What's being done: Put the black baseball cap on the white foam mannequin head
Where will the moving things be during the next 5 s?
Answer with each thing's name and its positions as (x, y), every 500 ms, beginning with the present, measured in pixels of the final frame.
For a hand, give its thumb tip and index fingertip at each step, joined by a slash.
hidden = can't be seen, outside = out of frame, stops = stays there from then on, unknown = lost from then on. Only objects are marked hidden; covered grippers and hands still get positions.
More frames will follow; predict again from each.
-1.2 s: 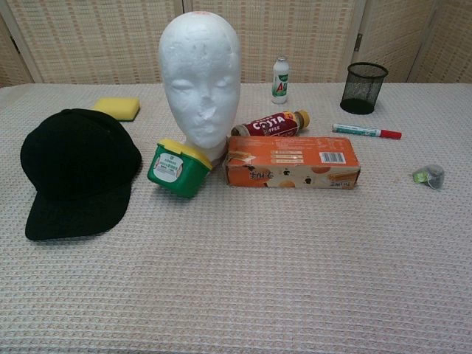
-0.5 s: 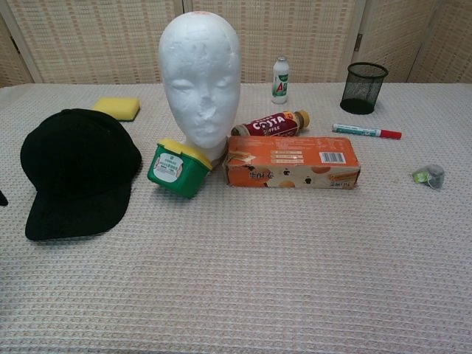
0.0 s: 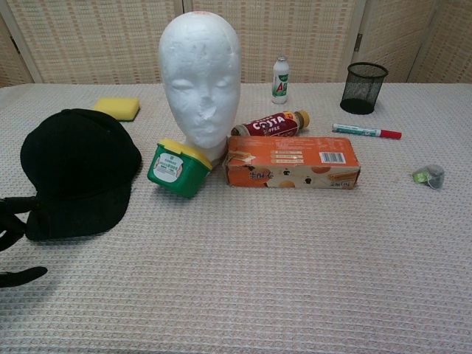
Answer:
black baseball cap: (80, 172) (80, 172) (80, 171) (80, 166) (77, 149) (64, 109) (61, 45) (65, 1) hidden (205, 42) (205, 51)
five-fingered robot hand: (46, 270)/(49, 209) (69, 254)/(71, 214) (75, 240)/(79, 210) (65, 226)/(69, 202) (46, 201)/(46, 179) (23, 144)/(20, 122) (16, 57)/(13, 46) (60, 0)/(57, 0) (135, 29)/(132, 18) (151, 84)/(156, 35) (145, 103)/(160, 21)

